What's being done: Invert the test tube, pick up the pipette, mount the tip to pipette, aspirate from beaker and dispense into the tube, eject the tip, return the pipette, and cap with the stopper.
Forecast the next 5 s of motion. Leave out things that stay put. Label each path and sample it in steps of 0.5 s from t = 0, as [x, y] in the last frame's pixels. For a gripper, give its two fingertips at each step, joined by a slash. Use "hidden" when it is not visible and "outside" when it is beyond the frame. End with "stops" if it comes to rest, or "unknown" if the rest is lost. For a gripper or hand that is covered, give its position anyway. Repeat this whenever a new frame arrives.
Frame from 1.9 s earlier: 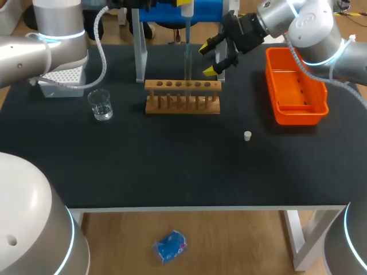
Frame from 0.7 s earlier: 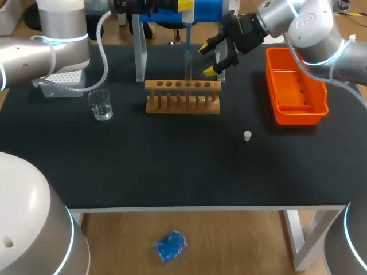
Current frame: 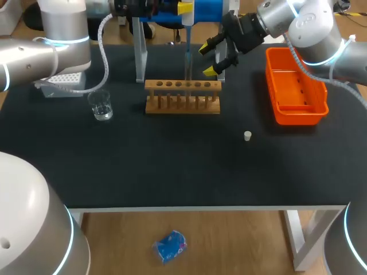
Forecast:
robot's right gripper: [203, 74]/[199, 55] [203, 74]/[199, 55] [203, 74]/[199, 55] [203, 74]/[199, 55] [203, 74]/[199, 55] [204, 70]/[200, 52] [219, 43]/[215, 22] [226, 14]/outside outside outside outside

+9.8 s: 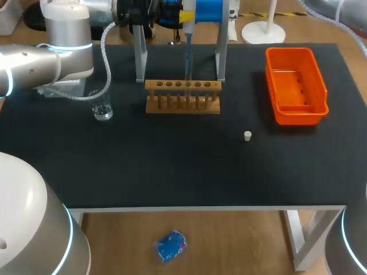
robot's right gripper: outside outside outside outside outside outside outside outside [247, 2]/outside [245, 4]/outside [234, 37]/[228, 15]

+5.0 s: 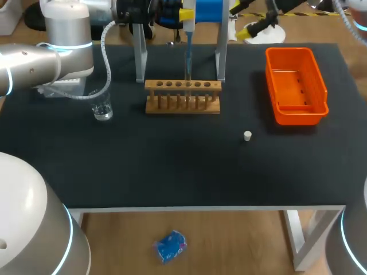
white and blue pipette with blue tip: [189, 23] [189, 23] [189, 23] [189, 23] [188, 22] [189, 19] [188, 15] [188, 10] [189, 2] [194, 3] [198, 3]
robot's left gripper: [195, 6]/[194, 11] [195, 6]/[194, 11] [195, 6]/[194, 11] [195, 6]/[194, 11] [194, 3]/[193, 8] [194, 1]/[193, 6] outside/[194, 3] outside outside outside outside
robot's right gripper: [234, 37]/[228, 15] [225, 58]/[222, 36] [219, 63]/[218, 42] [219, 64]/[218, 43] [219, 64]/[218, 43] [219, 64]/[218, 43] [219, 64]/[218, 43] [219, 64]/[218, 43] [219, 64]/[218, 43] [219, 64]/[218, 43] [219, 57]/[217, 34]

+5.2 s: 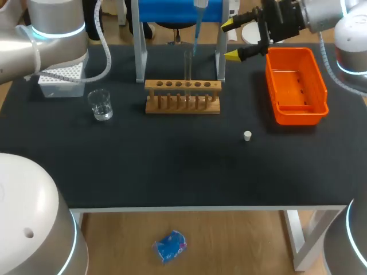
white and blue pipette with blue tip: [200, 3] [203, 15] [206, 27] [205, 39] [202, 58] [199, 74] [199, 77] stops
robot's left gripper: outside [216, 0]/[215, 7] [214, 12]/[215, 19] [213, 20]/[213, 27] [209, 44]/[210, 51] [205, 62]/[206, 68] [206, 64]/[207, 71] stops
robot's right gripper: [223, 56]/[220, 32] [237, 71]/[232, 47] [242, 87]/[237, 62] [242, 93]/[236, 68] [236, 104]/[230, 79] [221, 92]/[217, 69] [206, 94]/[202, 71] [195, 93]/[191, 74] [193, 85]/[191, 75] [192, 85]/[191, 77] [192, 87]/[190, 79]

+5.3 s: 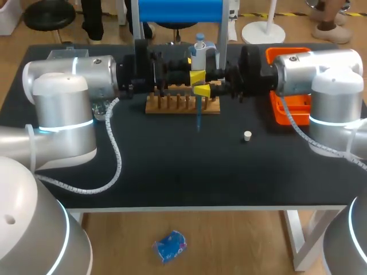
white and blue pipette with blue tip: [198, 79] [199, 80] [200, 80] [201, 81] [203, 80] [217, 75] [250, 68] [283, 59] [310, 51] [320, 46] [319, 41]
robot's left gripper: [204, 65]/[205, 71] [205, 66]/[206, 72] [206, 67]/[207, 73] [206, 67]/[207, 73] [203, 60]/[206, 72] [200, 54]/[206, 76] [200, 54]/[206, 76] [207, 51]/[213, 73] [223, 40]/[230, 61] [235, 33]/[242, 53] [237, 31]/[243, 51]
robot's right gripper: [191, 89]/[189, 80] [191, 89]/[190, 80] [192, 87]/[190, 79] [192, 86]/[190, 80] [192, 87]/[191, 81] [209, 81]/[207, 74] [242, 73]/[240, 66] [274, 62]/[273, 56] [302, 56]/[302, 50] [312, 47]/[312, 42] [309, 44]/[309, 39]

